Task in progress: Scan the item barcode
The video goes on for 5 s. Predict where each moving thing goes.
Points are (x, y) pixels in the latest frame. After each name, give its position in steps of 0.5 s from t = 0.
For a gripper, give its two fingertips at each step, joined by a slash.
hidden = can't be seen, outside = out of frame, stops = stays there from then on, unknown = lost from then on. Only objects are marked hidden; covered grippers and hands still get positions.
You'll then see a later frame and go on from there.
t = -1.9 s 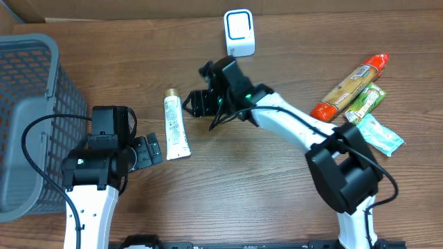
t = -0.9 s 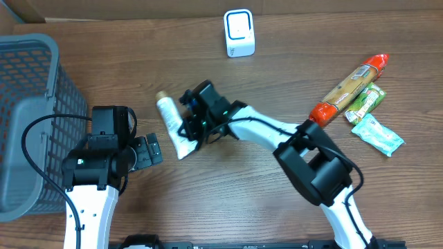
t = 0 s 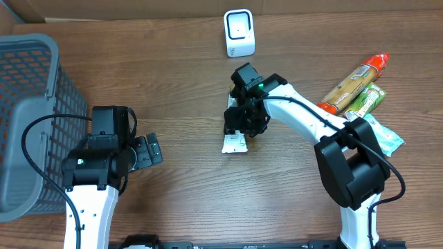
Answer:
white tube with gold cap: (235, 120) (232, 120) (226, 119) (231, 89) (234, 78) (242, 70) (246, 44) (250, 19) (258, 20) (254, 24) (245, 45)
right gripper: (226, 129)/(233, 116) (224, 124)/(231, 111) (221, 124)/(229, 111) (225, 97)/(231, 91) (229, 88)/(234, 85) (237, 81)/(241, 77) (239, 50)/(245, 45) (242, 23)/(250, 14) (250, 24)/(259, 16) (246, 28)/(255, 20) (232, 44)/(240, 35)

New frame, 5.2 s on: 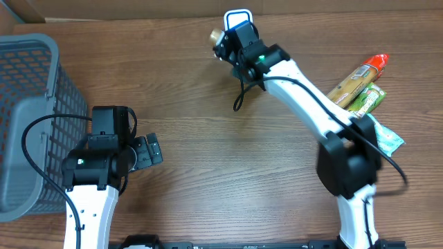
white tube with gold cap: (242, 53) (289, 79) (339, 108) (373, 131) (374, 138) (373, 140) stops
right gripper: (227, 50)/(235, 40) (281, 78)/(279, 59) (341, 110)/(327, 81) (384, 124)/(356, 89) (374, 116)/(352, 85) (354, 115)/(350, 89) (342, 119)/(353, 100) (337, 128)/(361, 116) (331, 136)/(370, 132) (330, 138)/(369, 135) (329, 139)/(367, 136)

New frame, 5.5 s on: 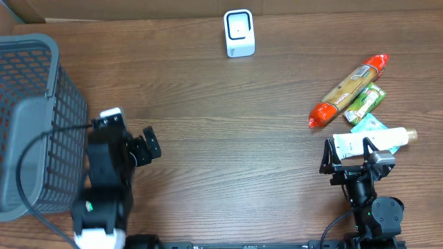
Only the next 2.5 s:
left gripper: (150, 128)/(159, 154) (132, 138)/(164, 149) (121, 144)/(166, 146) stops

